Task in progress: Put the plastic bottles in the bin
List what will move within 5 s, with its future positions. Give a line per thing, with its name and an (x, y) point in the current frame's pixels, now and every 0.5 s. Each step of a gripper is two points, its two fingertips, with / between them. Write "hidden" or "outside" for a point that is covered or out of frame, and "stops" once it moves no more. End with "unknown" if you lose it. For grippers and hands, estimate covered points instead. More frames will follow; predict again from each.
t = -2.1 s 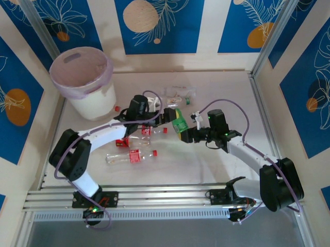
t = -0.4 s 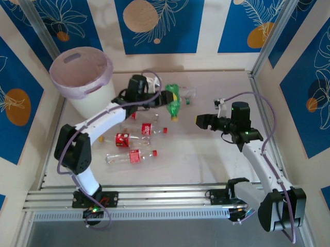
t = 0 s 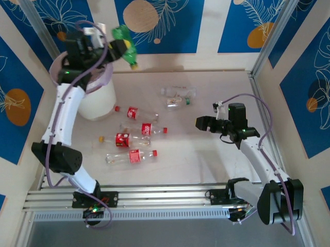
green plastic bottle: (125, 46) (68, 50) (82, 66) hidden hidden hidden hidden hidden hidden hidden hidden
red-capped cola bottle: (143, 129) (143, 129) (143, 129) (143, 129) (143, 129) (143, 129) (142, 129) (142, 129) (143, 130) (150, 123) (156, 114)
red-capped cola bottle: (131, 156) (131, 156) (131, 156) (131, 156) (131, 156) (131, 156) (131, 156) (131, 156) (131, 157) (131, 161) (131, 164)
robot's left gripper: (122, 48)/(128, 45) (65, 53)/(70, 47) (82, 72)/(88, 66) (81, 77)/(92, 66) (72, 70)/(87, 61) (65, 79)/(84, 72) (99, 112)/(114, 106) (107, 117)/(121, 110) (108, 116)/(121, 108) (119, 115)/(132, 107) (144, 114)/(153, 105)
robot's right gripper: (196, 122)/(206, 123) (196, 124)/(206, 124) (196, 124)/(206, 125) (195, 127)/(206, 127) (195, 119)/(206, 119) (168, 121)/(177, 114) (154, 130)/(158, 121) (154, 137)/(157, 130) (154, 137)/(156, 130) (162, 138)/(165, 132) (167, 130)/(173, 125)

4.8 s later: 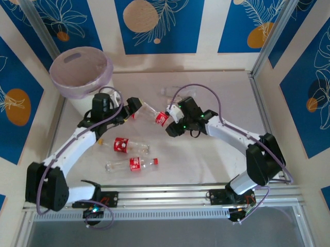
red-capped cola bottle: (156, 115) (156, 113) (156, 111) (152, 89) (107, 64) (66, 47) (75, 61) (80, 67) (85, 74) (90, 79) (90, 79)
robot's left gripper: (132, 114)/(142, 104) (152, 112)/(158, 104) (153, 107)/(157, 103) (152, 90)/(157, 88) (96, 37)/(101, 33) (54, 43)/(57, 36) (68, 60)/(71, 54) (75, 75)/(85, 62) (74, 72)/(85, 60) (59, 53)/(75, 42) (87, 92)/(104, 85)
robot's right gripper: (168, 131)/(174, 126) (164, 130)/(170, 126) (163, 130)/(171, 124) (178, 119)/(193, 113) (182, 122)/(197, 119) (182, 124)/(196, 121) (182, 126)/(196, 123) (182, 126)/(197, 123) (182, 126)/(197, 123) (176, 128)/(191, 120) (151, 143)/(158, 131)

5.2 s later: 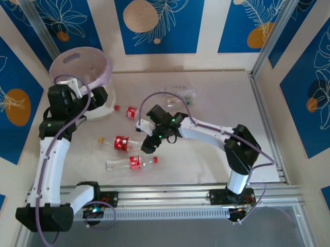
red-capped cola bottle: (131, 163) (129, 178) (128, 188) (127, 186) (125, 177) (123, 168) (135, 150) (155, 124) (167, 105) (167, 100) (158, 89)
yellow-capped bottle with red label: (125, 144) (119, 142) (115, 142) stops
robot's left gripper: (85, 98)/(103, 91) (91, 105)/(107, 98) (94, 104)/(109, 96) (94, 96)/(107, 86) (89, 89)/(103, 79) (79, 93)/(95, 84) (81, 94)/(97, 85) (90, 88)/(104, 79) (141, 100)/(153, 94) (167, 110)/(174, 105) (168, 109)/(173, 105)
robot's right gripper: (144, 149)/(149, 137) (135, 151)/(140, 141) (135, 153)/(142, 142) (142, 176)/(147, 164) (142, 198)/(146, 184) (143, 183)/(145, 175) (152, 174)/(153, 169) (170, 150)/(173, 146) (174, 129)/(179, 127) (171, 126)/(175, 124) (169, 126)/(178, 122)

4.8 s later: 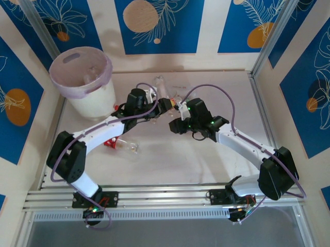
red-capped cola bottle: (167, 100) (146, 72) (104, 50) (66, 50) (78, 64) (84, 71) (88, 75) stops
robot's left gripper: (168, 109)/(173, 105) (166, 101)/(172, 98) (103, 48)/(110, 45) (65, 56)/(71, 52) (84, 72)/(89, 68) (86, 78)/(93, 73) (81, 78)/(95, 69) (70, 72)/(86, 63) (86, 78)/(104, 73) (111, 113)/(128, 109) (114, 114)/(130, 109)
robot's right gripper: (171, 125)/(175, 123) (176, 120)/(187, 116) (181, 122)/(192, 120) (181, 124)/(192, 122) (180, 125)/(192, 123) (180, 125)/(191, 123) (180, 125)/(191, 123) (175, 126)/(187, 122) (176, 108)/(187, 104) (160, 109)/(169, 102) (145, 121)/(152, 111)

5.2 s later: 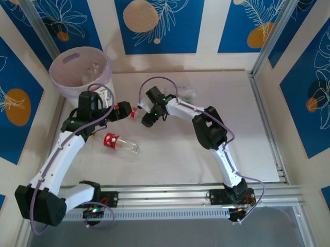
red-capped cola bottle: (137, 114) (138, 115) (152, 103) (151, 103) (150, 103) (150, 103) (138, 69) (88, 53) (72, 57) (77, 63) (76, 67)
robot's left gripper: (115, 113)/(130, 108) (118, 110)/(132, 104) (132, 108)/(142, 99) (143, 106)/(150, 99) (145, 102)/(149, 98) (145, 102)/(149, 99) (136, 69)/(141, 67) (64, 42)/(68, 37) (70, 64)/(74, 59) (72, 64)/(75, 59) (75, 73)/(84, 64)
robot's right gripper: (146, 123)/(152, 114) (149, 124)/(153, 117) (160, 117)/(168, 112) (158, 119)/(165, 115) (156, 117)/(163, 113) (156, 117)/(166, 112) (174, 110)/(186, 106) (175, 115)/(187, 112) (176, 118)/(187, 115) stops

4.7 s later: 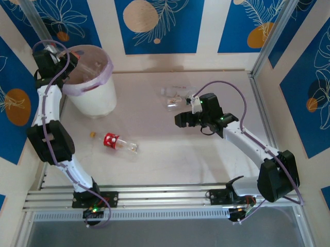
red-capped cola bottle: (77, 63) (75, 68) (71, 71) (69, 73) stops
yellow-capped bottle with red label: (115, 142) (115, 142) (115, 142) (115, 142) (115, 142) (116, 142) (141, 125) (170, 103) (168, 99) (159, 87) (119, 53)
robot's left gripper: (71, 64)/(76, 59) (77, 78)/(89, 67) (72, 70)/(86, 60) (67, 71)/(83, 62) (68, 91)/(85, 82) (79, 104)/(93, 93) (94, 94)/(110, 87) (144, 95)/(159, 90) (163, 97)/(172, 91) (164, 94)/(168, 91) (107, 37)/(111, 33)
robot's right gripper: (176, 119)/(188, 116) (176, 121)/(187, 118) (169, 125)/(180, 120) (134, 145)/(141, 131) (128, 154)/(133, 140) (130, 153)/(134, 143) (152, 141)/(158, 131) (174, 123)/(184, 118) (168, 120)/(178, 115) (163, 122)/(177, 114) (169, 119)/(183, 112)

